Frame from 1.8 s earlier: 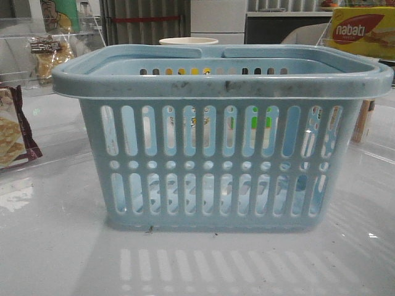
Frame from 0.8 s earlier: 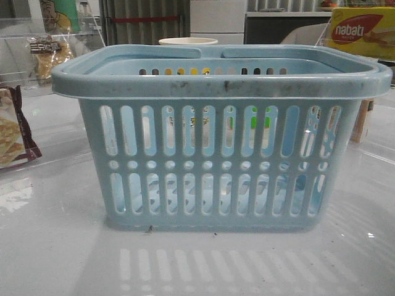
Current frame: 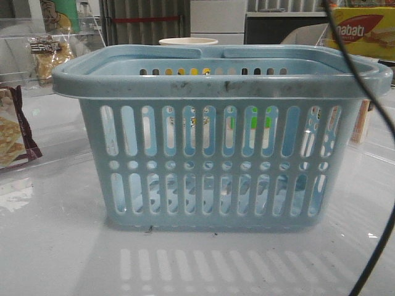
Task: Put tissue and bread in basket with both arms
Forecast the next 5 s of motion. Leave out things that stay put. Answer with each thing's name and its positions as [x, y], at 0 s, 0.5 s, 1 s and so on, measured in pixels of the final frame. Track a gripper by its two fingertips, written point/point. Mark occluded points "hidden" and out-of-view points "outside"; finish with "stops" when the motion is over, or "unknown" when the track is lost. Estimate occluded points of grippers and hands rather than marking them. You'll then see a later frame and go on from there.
bread in clear wrapper: [52, 59] [52, 59] [52, 59] [52, 59] [52, 59] [52, 59] [52, 59] [52, 59] [52, 59] [70, 57] [117, 55]
left gripper: outside outside outside outside outside outside outside [43, 59]/[4, 49] [58, 51]/[23, 61] [78, 28]/[61, 49] [125, 20]/[105, 32]

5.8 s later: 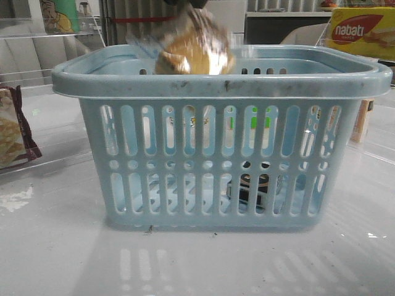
bread in clear wrapper: [194, 51] [184, 145] [183, 163] stops

